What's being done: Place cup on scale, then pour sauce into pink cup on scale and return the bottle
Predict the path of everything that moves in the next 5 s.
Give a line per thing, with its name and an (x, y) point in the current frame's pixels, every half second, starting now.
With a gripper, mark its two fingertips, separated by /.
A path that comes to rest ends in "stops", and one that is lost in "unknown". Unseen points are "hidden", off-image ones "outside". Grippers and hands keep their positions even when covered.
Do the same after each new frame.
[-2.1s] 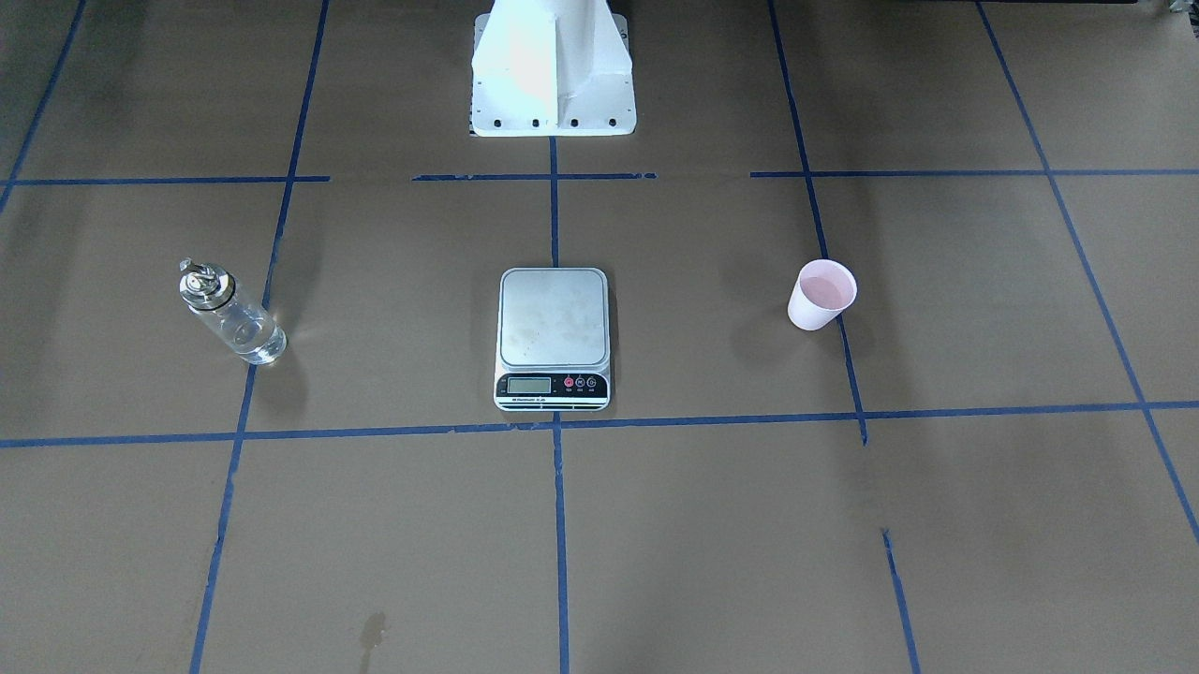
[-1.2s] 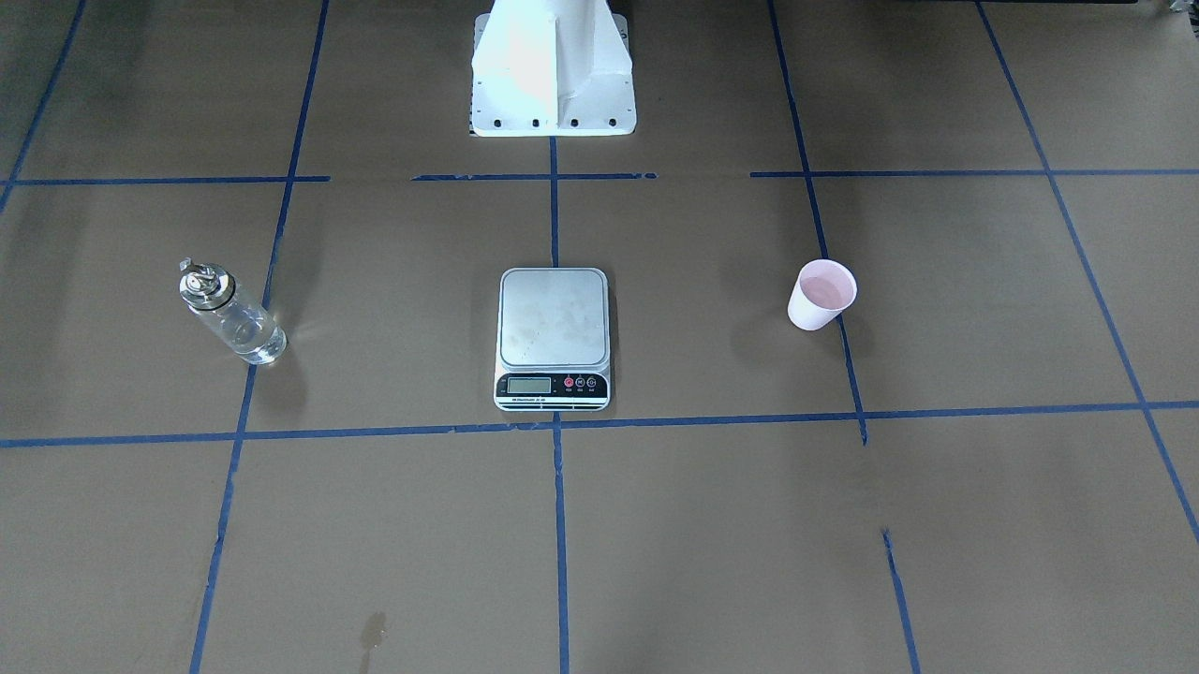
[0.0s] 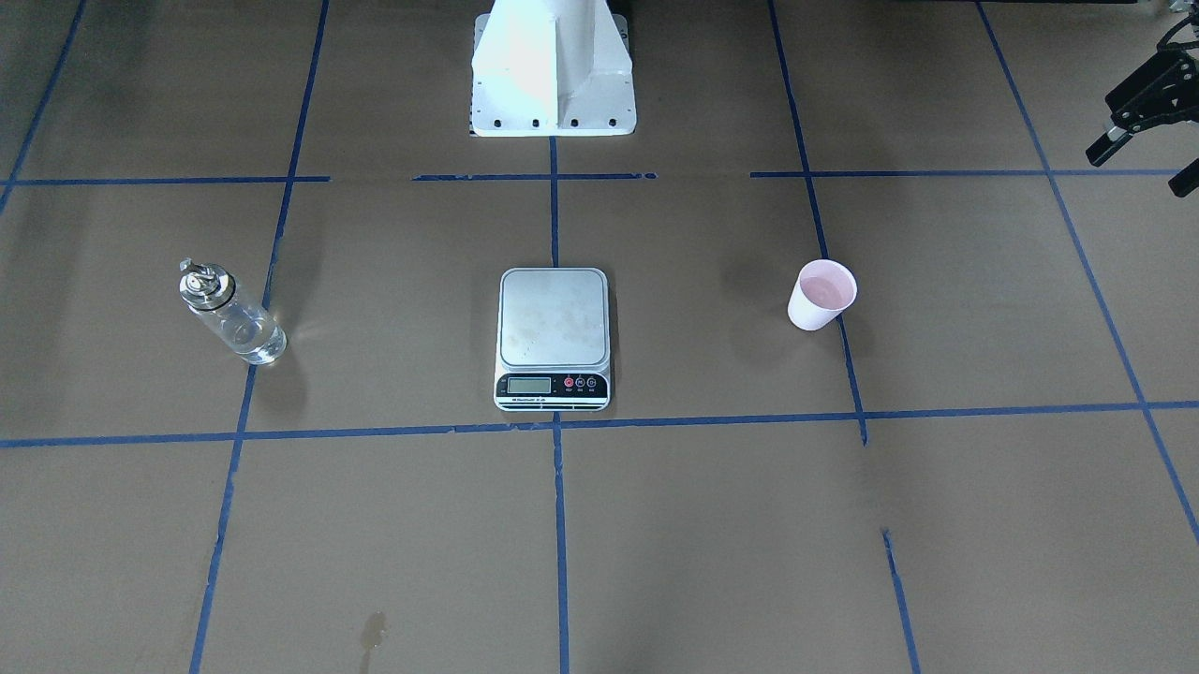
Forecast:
pink cup: (821, 296) (821, 296) (821, 296) (821, 296) (821, 296) (821, 296) (821, 296) (821, 296) (812, 287) (794, 268) (776, 249)
robot's left gripper: (1174, 190)/(1096, 162) (1062, 216)/(990, 196) (970, 236)/(902, 235) (930, 265)/(867, 269) (912, 283)/(852, 289) (890, 282)/(831, 286) (880, 280)/(822, 284) (868, 290)/(823, 293) (852, 293)/(835, 294) (844, 275)/(842, 275) (806, 243)/(803, 243)

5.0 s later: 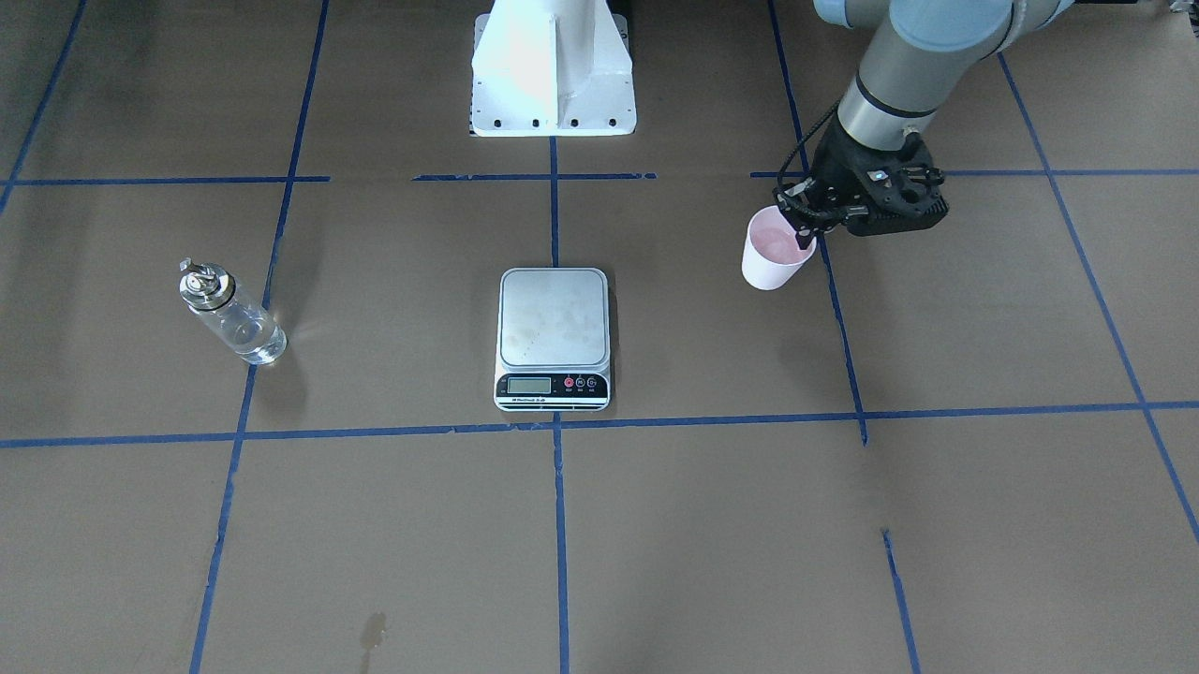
pink cup: (776, 249) (671, 247) (623, 261) (582, 277) (556, 287) (556, 289) stops
robot's left gripper: (805, 243)/(803, 243) (705, 237)/(702, 238) (608, 254)/(605, 255) (588, 278)/(586, 278) (584, 278)/(582, 278) (584, 278)/(582, 279) (584, 282)/(582, 282) (585, 288)/(582, 288) (592, 288)/(575, 292) (616, 273)/(551, 290) (641, 252)/(574, 267)

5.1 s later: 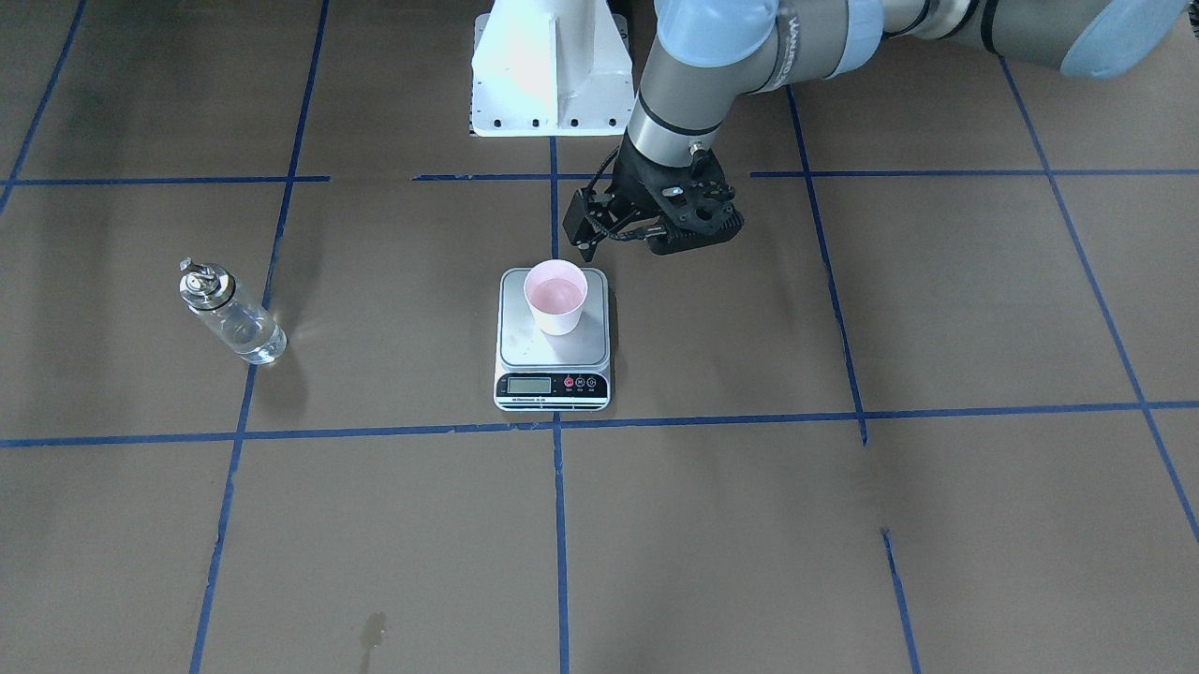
robot's left gripper: (654, 242)/(586, 256) (747, 218)/(673, 227) (854, 228)/(774, 231) (945, 234)/(859, 233) (990, 240)/(900, 236) stops
robot's right gripper: outside outside (51, 149)/outside (129, 140)/(54, 142) (208, 154)/(133, 157) (247, 179)/(173, 181) (260, 215)/(192, 224) (252, 232)/(182, 240) (278, 249)/(208, 256) (271, 255)/(200, 261) (255, 270)/(183, 273)

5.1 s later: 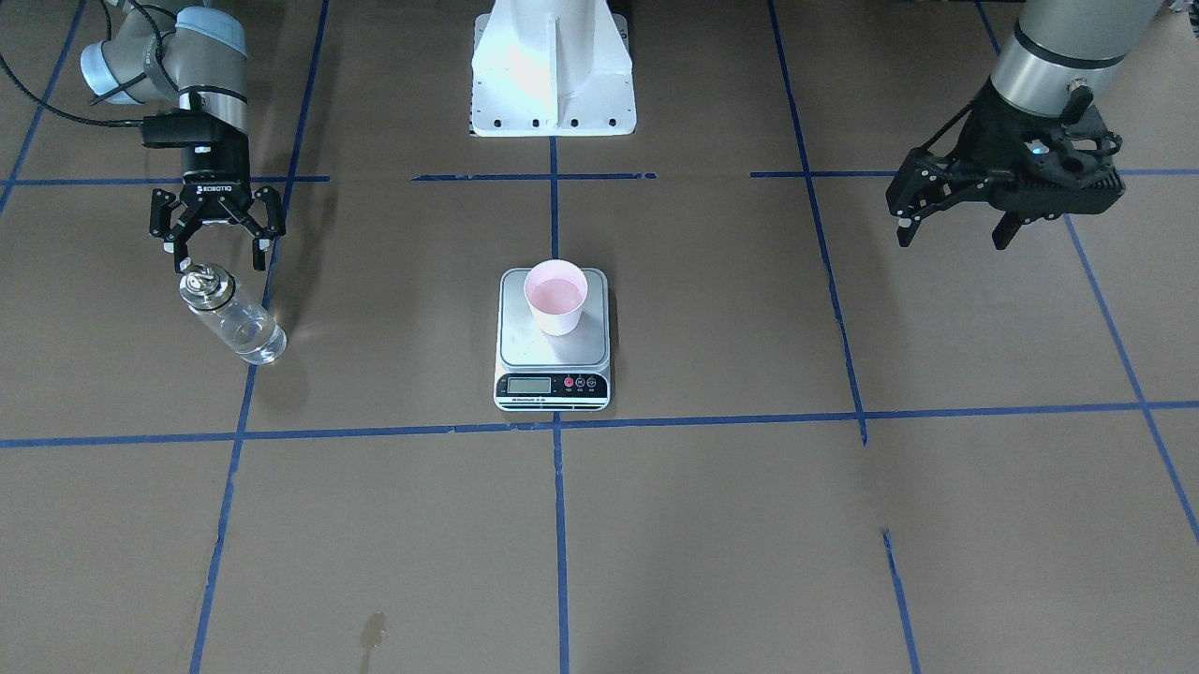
clear glass bottle with metal spout: (234, 315) (234, 315) (234, 315) (234, 315) (234, 314) (232, 313) (231, 312) (234, 307) (243, 296) (247, 297) (270, 303)
robot's right gripper: (258, 271)/(187, 274) (260, 275)/(188, 278) (281, 294)/(210, 297) (279, 308)/(207, 310) (270, 316)/(197, 318) (271, 325)/(198, 325) (271, 328)/(201, 329) (272, 325)/(219, 330) (282, 310)/(226, 319) (285, 310)/(225, 321) (302, 320)/(240, 326)

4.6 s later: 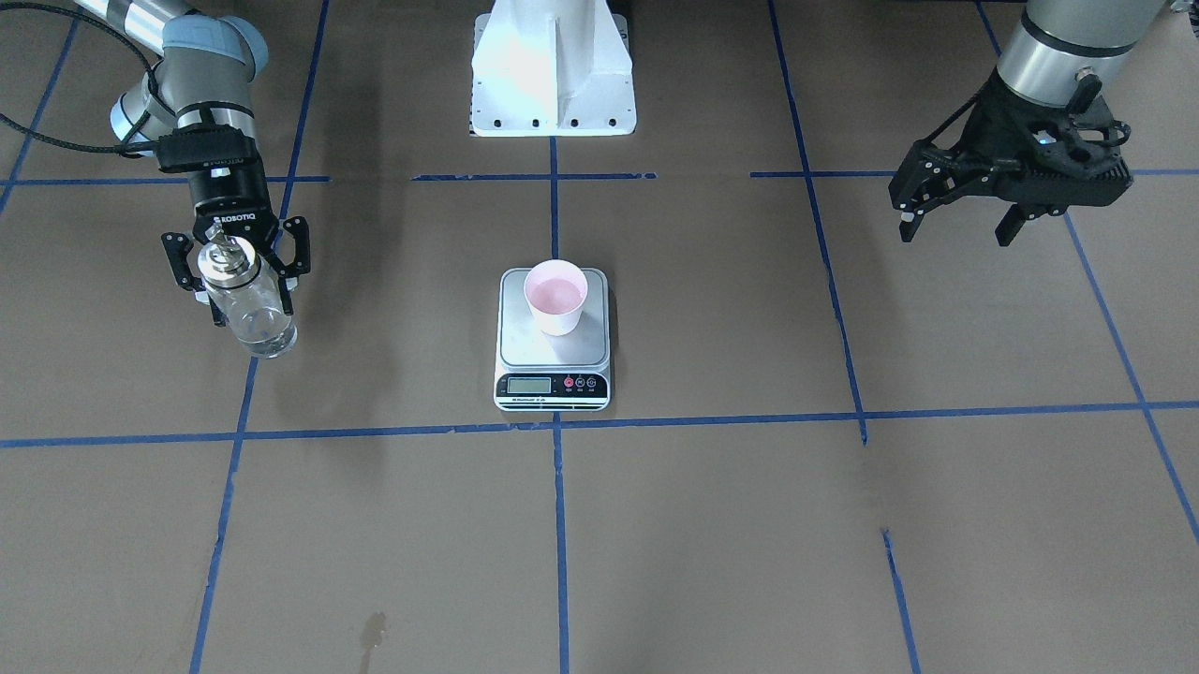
clear glass bottle with metal spout: (247, 298) (274, 304) (301, 311) (327, 319) (347, 333) (366, 326) (384, 315) (395, 308) (406, 300) (412, 294) (413, 288)
robot's left gripper: (997, 241)/(908, 236) (1027, 244)/(935, 240) (1131, 271)/(1029, 263) outside/(1147, 307) outside outside outside outside stops
robot's right gripper: (288, 311)/(228, 322) (310, 321)/(247, 327) (344, 332)/(281, 333) (350, 338)/(291, 332) (369, 351)/(318, 341) (387, 348)/(346, 333) (400, 337)/(368, 317) (414, 336)/(389, 312) (413, 325)/(397, 297) (412, 313)/(405, 282) (410, 305)/(409, 272)

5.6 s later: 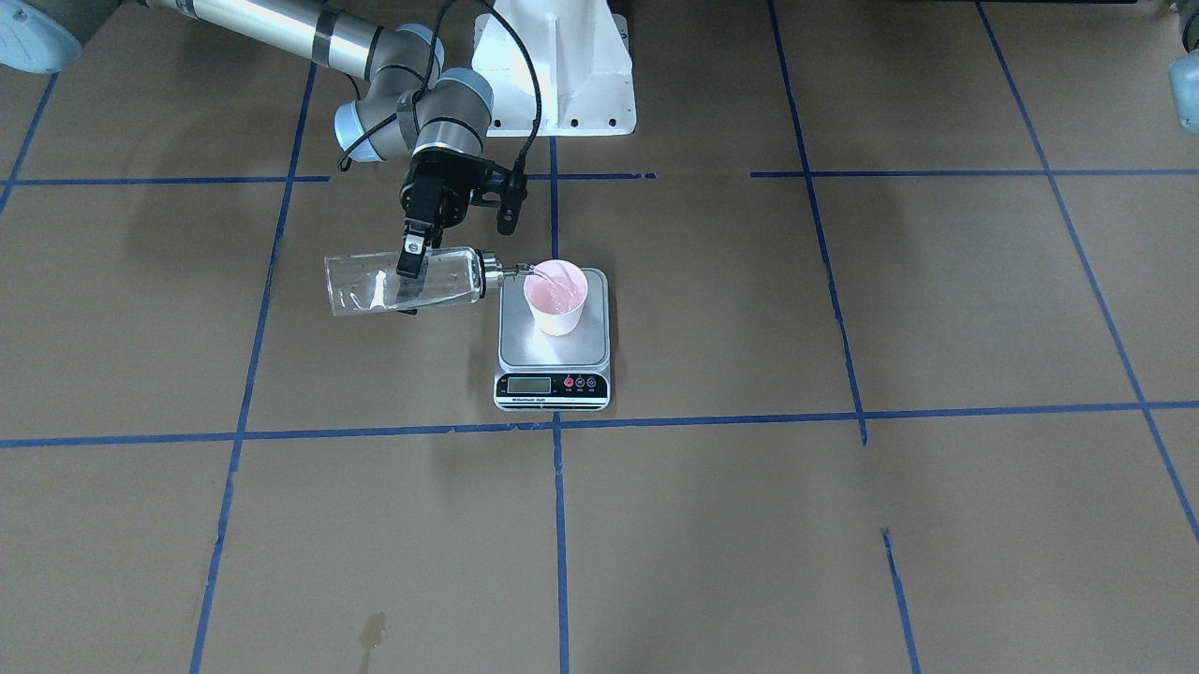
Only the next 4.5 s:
robot's right gripper: (408, 303)/(409, 269) (408, 303)/(408, 269) (407, 303)/(407, 268) (408, 302)/(407, 268) (410, 301)/(408, 267) (412, 299)/(409, 264) (415, 298)/(407, 263) (419, 296)/(403, 263) (419, 286)/(391, 253) (425, 286)/(386, 259)

